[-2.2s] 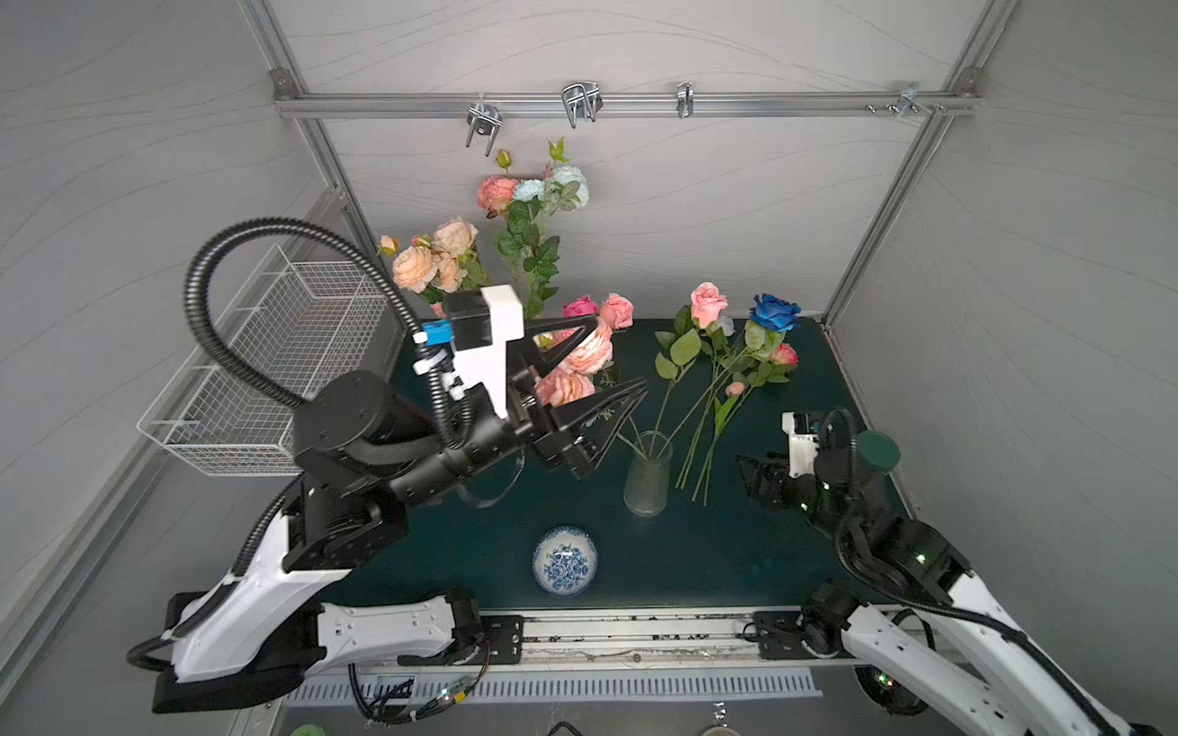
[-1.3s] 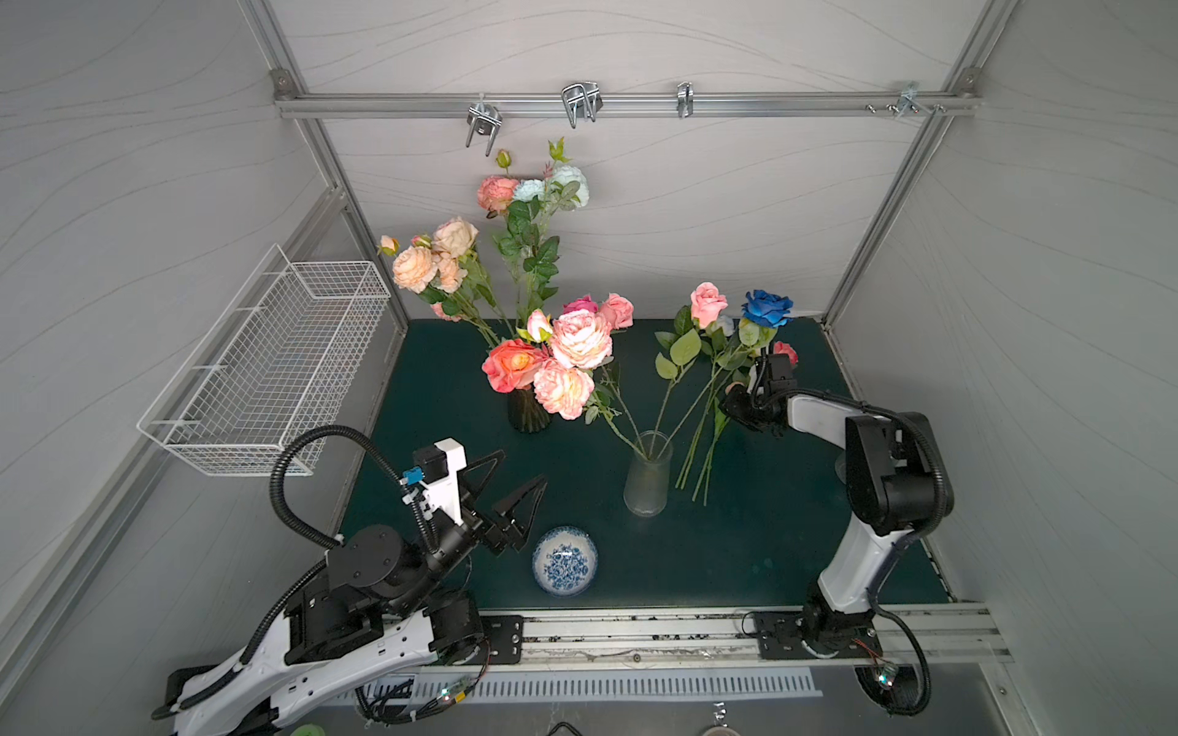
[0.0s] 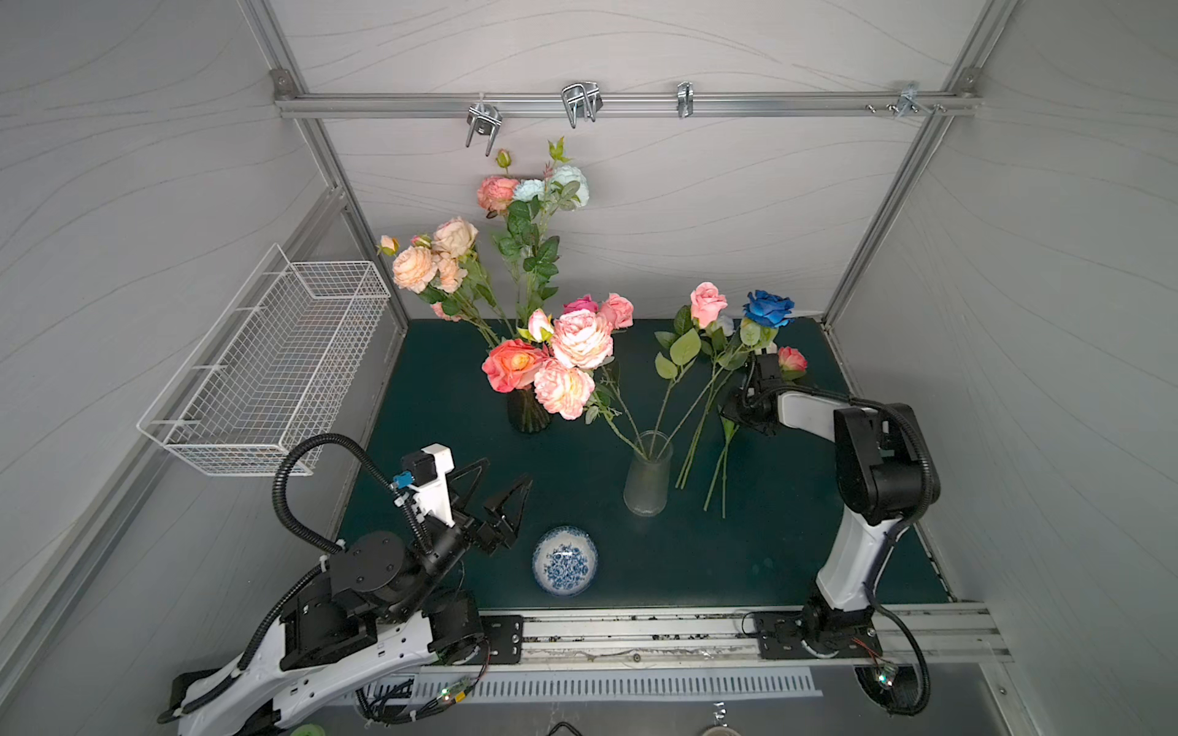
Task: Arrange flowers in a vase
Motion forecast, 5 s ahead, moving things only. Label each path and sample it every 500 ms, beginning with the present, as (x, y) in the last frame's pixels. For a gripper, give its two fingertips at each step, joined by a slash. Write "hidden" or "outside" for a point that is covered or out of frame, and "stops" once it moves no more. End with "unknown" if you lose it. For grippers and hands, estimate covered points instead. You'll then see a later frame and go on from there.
pink tulip: (731, 432) (751, 440) (781, 432) (702, 404) (635, 376) (636, 409) (637, 443) stops
right gripper: (722, 408)/(729, 399) (753, 427)/(758, 421) (787, 406)/(791, 401) (696, 395)/(700, 390) (634, 363)/(638, 357) (673, 403)/(686, 387) (713, 444)/(734, 417) (731, 455)/(752, 436) (732, 427)/(749, 409) (736, 401)/(751, 385) (747, 401)/(755, 393)

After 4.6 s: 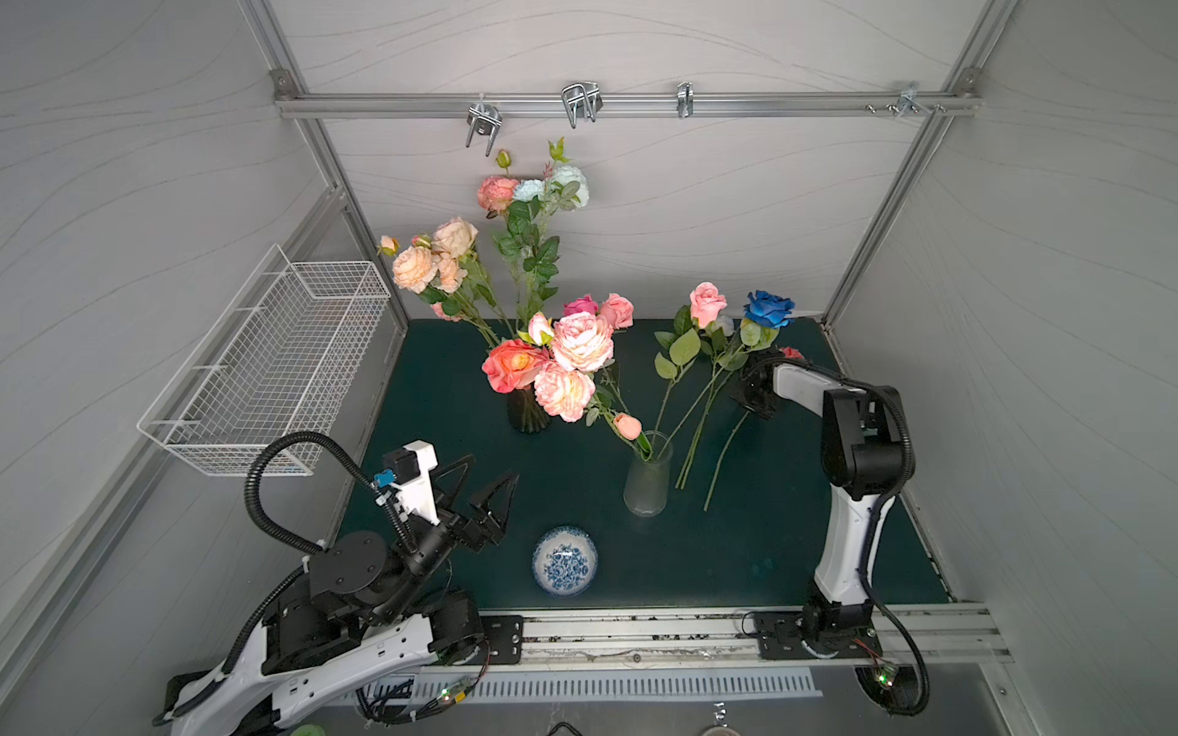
coral pink rose: (757, 397) (758, 412) (771, 422) (787, 391) (802, 361) (792, 349) (787, 347) (787, 343) (781, 325) (750, 290) (704, 274)
left gripper: (471, 456)/(519, 475) (471, 456)/(517, 475) (501, 458)/(541, 483) (557, 462)/(588, 499) (619, 469)/(641, 520) (724, 482)/(748, 529) (761, 463)/(778, 484) (760, 453)/(769, 462) (749, 436)/(759, 445) (732, 406)/(742, 413) (700, 389)/(709, 394)
right gripper: (736, 396)/(751, 381) (749, 403)/(757, 396) (760, 425)/(767, 418) (773, 420)/(779, 414) (783, 415)/(789, 410) (775, 411)/(781, 406) (770, 419)/(776, 413) (776, 434)/(783, 416) (794, 451)/(807, 418) (817, 463)/(835, 430) (822, 467)/(841, 434)

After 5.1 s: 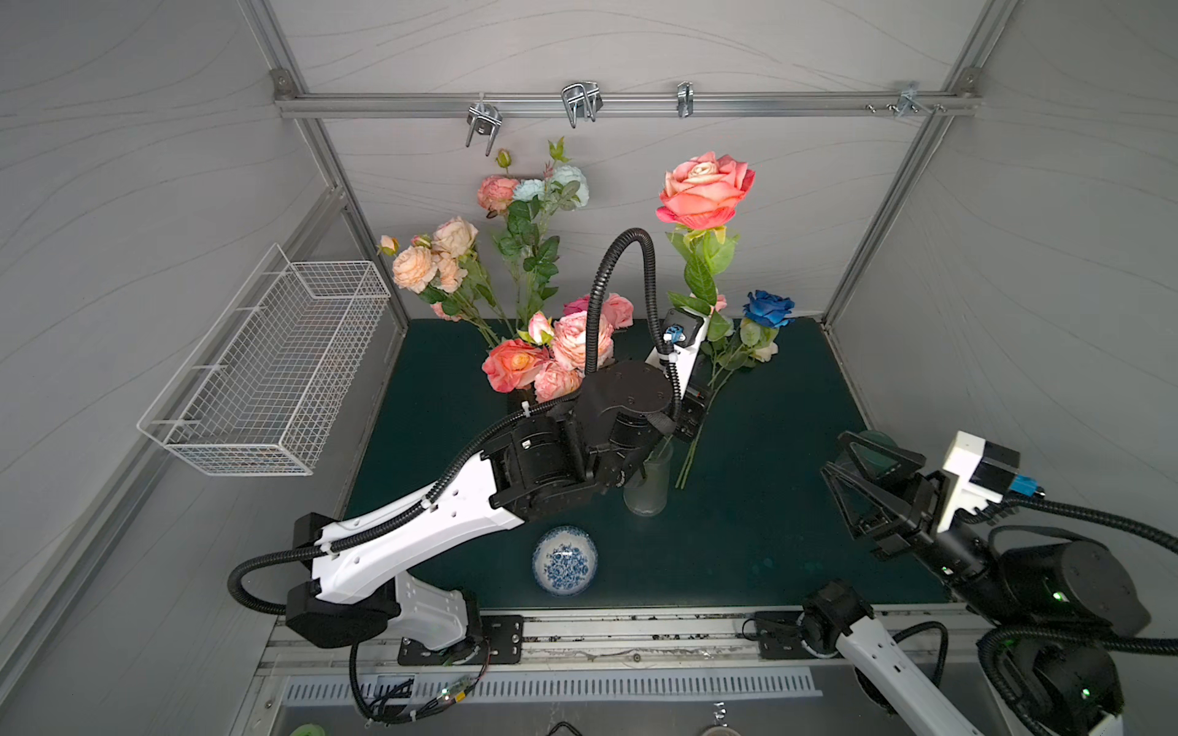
coral pink rose: (698, 272) (690, 293) (688, 322) (684, 345) (680, 358) stops
left gripper: (696, 386)/(705, 392) (687, 394)/(696, 399) (677, 408)/(687, 414) (674, 421)/(683, 426) (668, 425)/(687, 436) (693, 415)/(730, 447) (643, 428)/(685, 458) (572, 447)/(616, 470) (502, 467)/(547, 482) (483, 469)/(531, 480) (477, 467)/(526, 475)
right gripper: (823, 467)/(841, 434) (823, 467)/(841, 434) (823, 467)/(841, 434) (823, 467)/(841, 434) (823, 467)/(841, 434) (801, 464)/(821, 436) (775, 443)/(792, 419) (749, 417)/(764, 399) (723, 392)/(735, 378) stops

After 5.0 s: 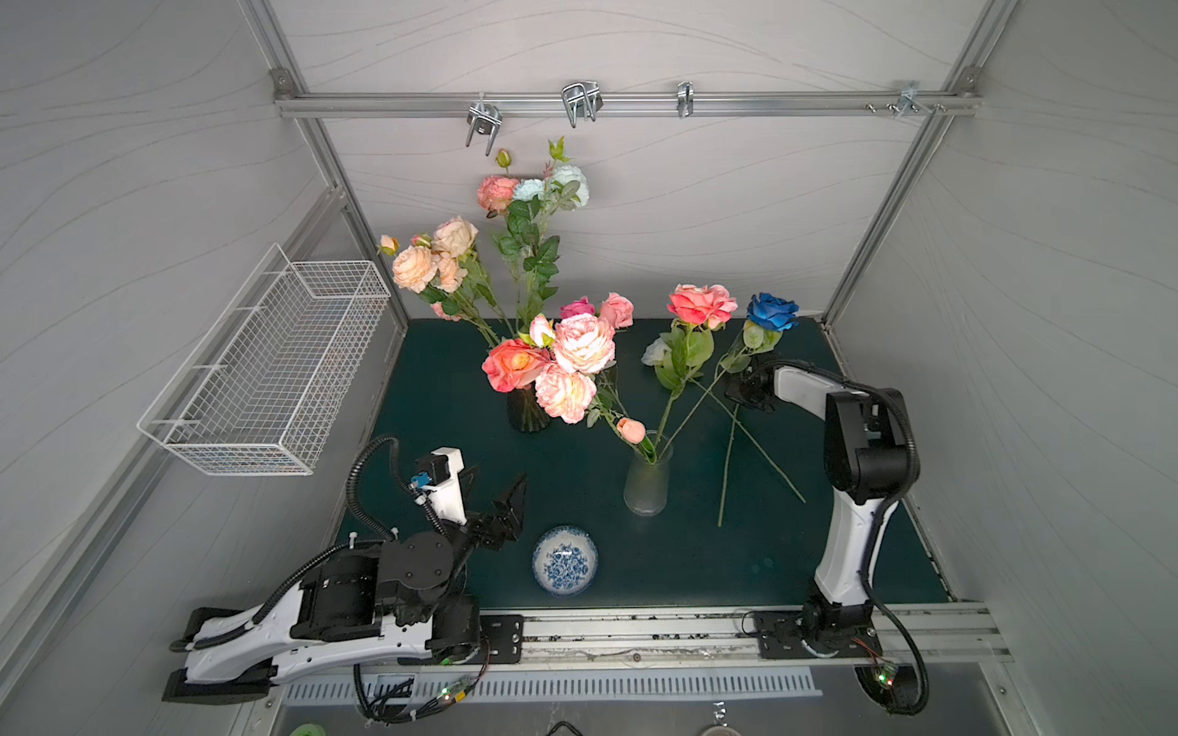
bluish white rose: (707, 399) (713, 411) (707, 440) (707, 442) (721, 459) (774, 389) (835, 338) (900, 295) (877, 275) (793, 273) (709, 270)
right gripper: (725, 390)/(733, 381) (756, 388)/(765, 374) (714, 404)/(727, 384) (680, 436)/(692, 417) (695, 428)/(701, 420) (761, 402)/(768, 396) (806, 385)/(814, 380) (838, 378)/(846, 372) (813, 362)/(820, 357) (747, 340)/(753, 335) (681, 318)/(687, 313)

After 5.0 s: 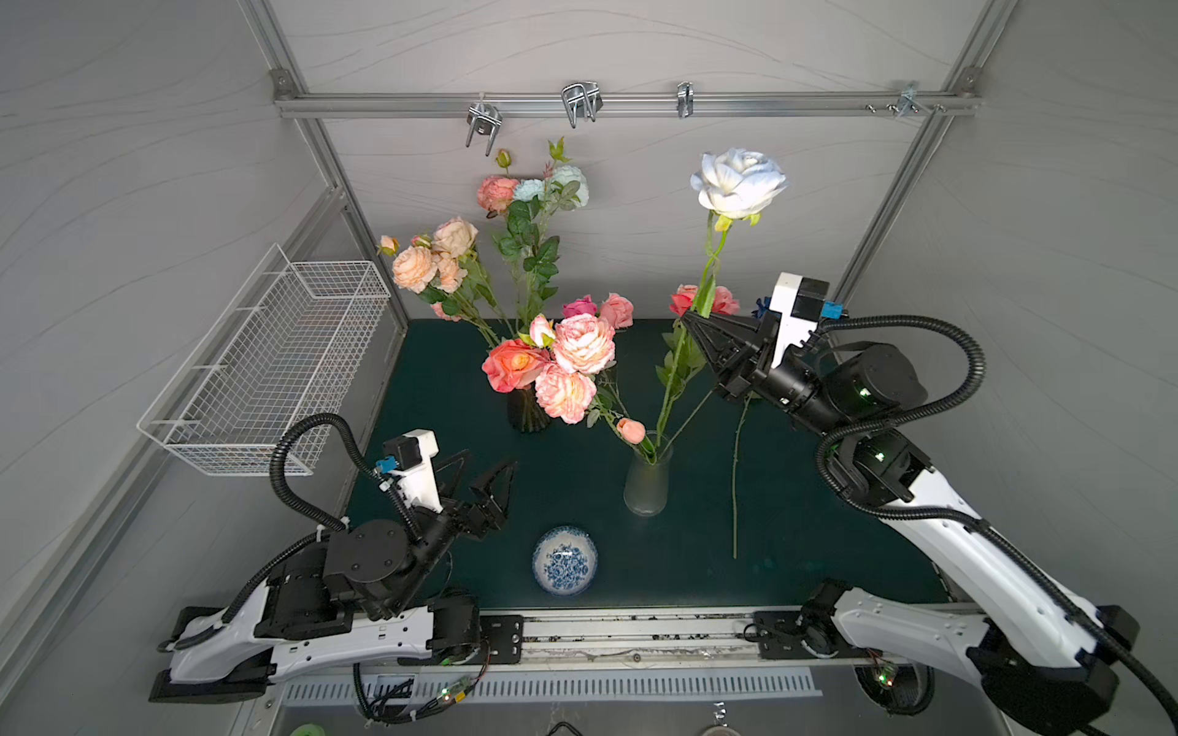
bluish white rose: (709, 270) (689, 318) (669, 366) (645, 400) (620, 425) stops
cream rose: (745, 425) (745, 425) (745, 425) (745, 425) (745, 425) (745, 425) (745, 425) (746, 428) (749, 438) (751, 448) (767, 438)
right gripper: (681, 318)/(687, 313) (671, 365)/(677, 360) (661, 412)/(667, 406) (652, 435)/(661, 424) (644, 442)/(659, 422) (682, 482)/(697, 454) (723, 499)/(729, 477) (740, 455)/(752, 438) (740, 433)/(750, 421) (740, 412)/(747, 404) (762, 421)/(769, 414)

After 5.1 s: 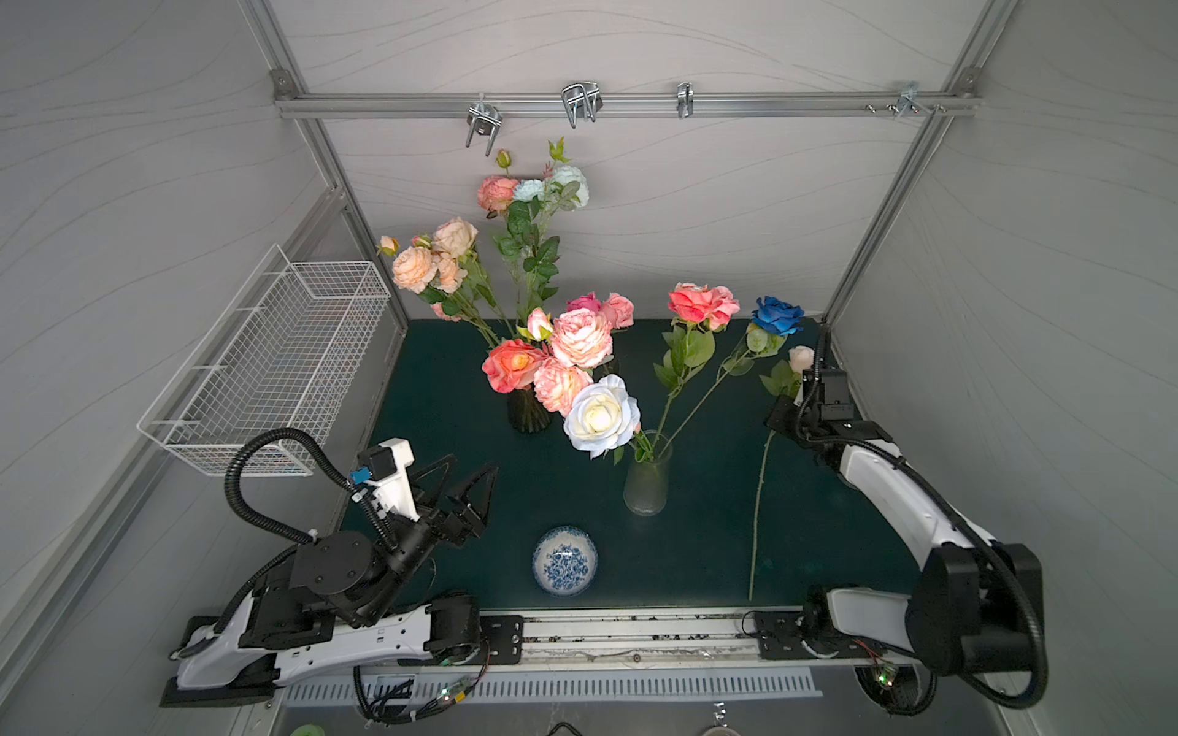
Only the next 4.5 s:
cream rose: (771, 434) (800, 399) (810, 333) (718, 286) (675, 274) (664, 315) (659, 365) (634, 388) (622, 392) (622, 392)
right gripper: (768, 423)/(775, 416) (794, 397)/(800, 391) (792, 352)/(797, 346) (698, 310)/(704, 304) (657, 294)/(663, 288) (650, 334)/(655, 328) (646, 392)/(652, 385) (656, 423)/(671, 401) (704, 457)/(728, 418) (738, 471)/(767, 429)

